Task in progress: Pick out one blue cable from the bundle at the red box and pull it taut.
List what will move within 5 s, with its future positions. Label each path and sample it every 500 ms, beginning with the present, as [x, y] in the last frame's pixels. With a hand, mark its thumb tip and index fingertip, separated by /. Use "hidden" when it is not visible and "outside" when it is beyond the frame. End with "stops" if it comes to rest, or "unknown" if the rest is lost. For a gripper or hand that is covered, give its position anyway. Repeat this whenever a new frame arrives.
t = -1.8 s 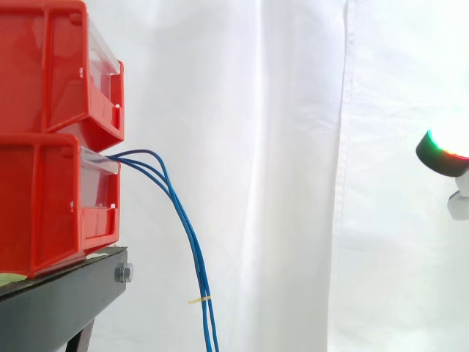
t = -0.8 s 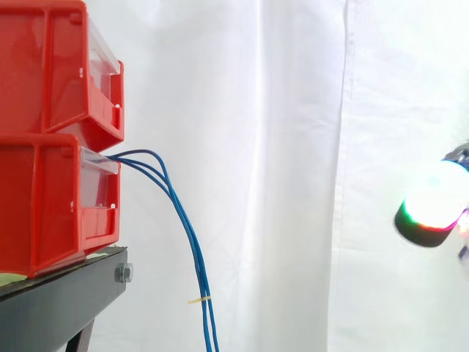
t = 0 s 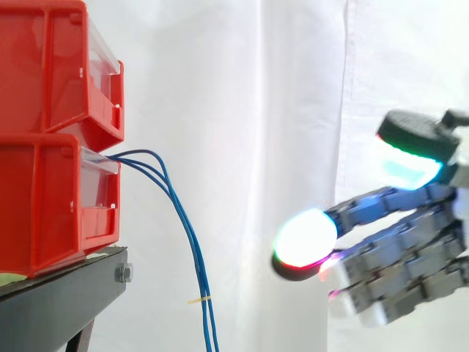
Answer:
yellow twist tie: [201, 299] [201, 299] [201, 299] [201, 299] [201, 299] [201, 299] [201, 299] [203, 298] [213, 292] [218, 292] [219, 295]
five-fingered robot hand: [380, 158]/[287, 257] [273, 216]/[195, 300] [223, 245]/[152, 316] [208, 245]/[123, 322] [211, 256]/[123, 336] [220, 259]/[135, 336] [224, 253]/[141, 324] [222, 256]/[145, 321] [217, 264]/[160, 315] [217, 244]/[165, 313] [217, 236]/[166, 315]

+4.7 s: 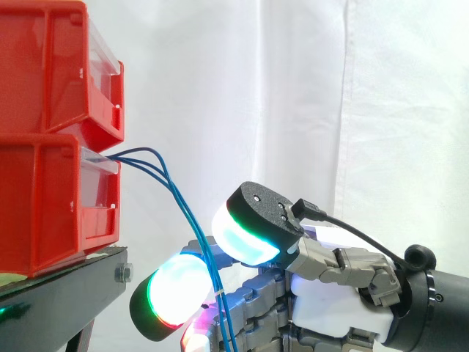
blue cable: [200, 231] [199, 232] [197, 233] [200, 233] [215, 227] [238, 215] [250, 210] [253, 203] [258, 205] [255, 202] [252, 203]
blue cable: [196, 233] [196, 234] [195, 234] [198, 234] [212, 226] [234, 212] [245, 207] [248, 205] stops
blue cable: [194, 225] [191, 228] [188, 231] [190, 231] [206, 223] [233, 210] [245, 209] [244, 199] [249, 201] [247, 193] [245, 197]
yellow twist tie: [218, 293] [220, 297] [223, 300] [223, 288] [230, 259] [252, 234] [266, 231] [271, 232] [275, 230] [273, 228] [276, 234]
five-fingered robot hand: [219, 229]/[163, 314] [216, 240]/[168, 316] [214, 252]/[172, 318] [209, 244]/[172, 304] [211, 218]/[179, 274] [228, 195]/[205, 251] [241, 194]/[224, 248] [246, 189]/[225, 234] [248, 187]/[225, 229] [246, 159]/[219, 224] [249, 161]/[216, 236]

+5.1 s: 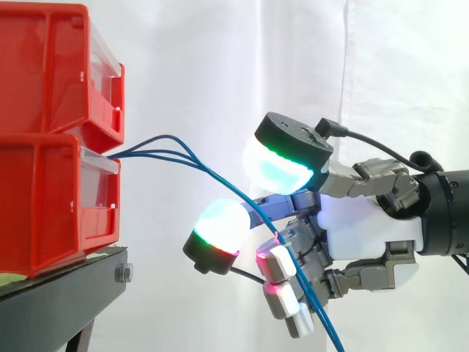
blue cable: [251, 204] [255, 201] [267, 189] [276, 180] [269, 178] [264, 180] [258, 183] [254, 189] [260, 195] stops
blue cable: [250, 203] [251, 204] [259, 202] [264, 202] [252, 203] [245, 205] [239, 206] [240, 207] [251, 201] stops
blue cable: [245, 199] [245, 202] [251, 196] [252, 197] [245, 203] [237, 207] [231, 208] [232, 207] [241, 200] stops
yellow twist tie: [276, 236] [281, 236] [291, 231] [297, 227] [287, 243] [282, 247] [277, 251] [280, 255] [293, 248] [296, 248] [297, 250]
five-fingered robot hand: [250, 163]/[216, 239] [244, 185]/[220, 221] [250, 176]/[226, 194] [254, 176]/[232, 177] [251, 185]/[232, 177] [248, 197]/[222, 177] [250, 192]/[219, 179] [252, 166]/[214, 194] [240, 139]/[209, 197] [238, 138]/[209, 199] [240, 144]/[211, 200]

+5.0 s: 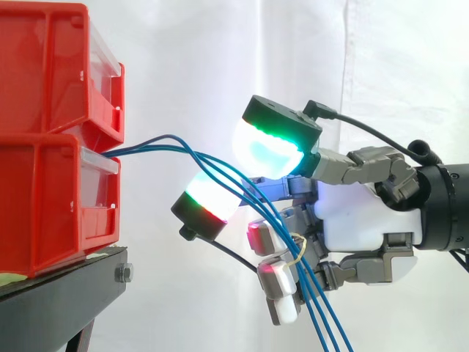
blue cable: [261, 197] [259, 197] [257, 197] [256, 197] [259, 193] [249, 189] [248, 191] [258, 192] [266, 192] [270, 192] [273, 194]
blue cable: [254, 201] [252, 201] [250, 201] [248, 202] [247, 204] [222, 215] [211, 222] [218, 223] [217, 223] [209, 225] [202, 226]
blue cable: [244, 199] [242, 202] [239, 204] [237, 207] [236, 212] [206, 223] [192, 231] [198, 234] [194, 236] [183, 236] [176, 236]
yellow twist tie: [297, 250] [298, 254] [299, 258] [300, 262] [303, 265] [274, 300] [265, 315] [277, 312] [276, 315] [265, 324] [257, 330]
five-fingered robot hand: [240, 144]/[211, 200] [242, 155]/[213, 200] [244, 166]/[214, 201] [245, 177]/[216, 201] [255, 185]/[220, 197] [259, 192]/[214, 196] [249, 170]/[212, 199] [240, 152]/[219, 198] [241, 147]/[219, 198] [245, 140]/[214, 202] [246, 139]/[211, 204]

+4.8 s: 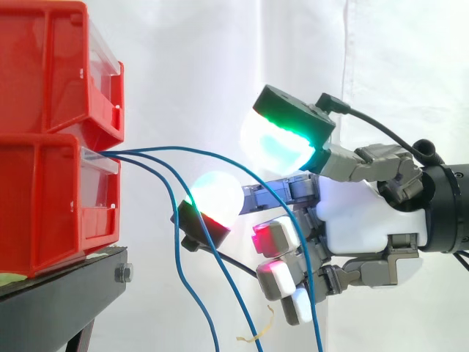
blue cable: [272, 193] [276, 197] [279, 200] [275, 201] [260, 197] [265, 188] [286, 180] [322, 156] [326, 166] [328, 169] [328, 169]
blue cable: [204, 226] [200, 226] [197, 226] [195, 227] [195, 227] [199, 224] [207, 219] [241, 202] stops
blue cable: [177, 236] [175, 235] [174, 234] [174, 234] [175, 234] [176, 232] [170, 228] [204, 215] [209, 215] stops
yellow twist tie: [259, 329] [254, 332] [249, 335] [247, 337] [247, 336] [256, 337] [275, 340] hidden hidden hidden hidden
five-fingered robot hand: [248, 136]/[211, 205] [244, 145]/[212, 203] [241, 155]/[213, 202] [238, 161]/[214, 201] [237, 162]/[215, 200] [247, 157]/[226, 195] [273, 158]/[256, 197] [340, 153]/[323, 193] [357, 166]/[338, 203] [364, 171]/[344, 207] [364, 171]/[344, 207]

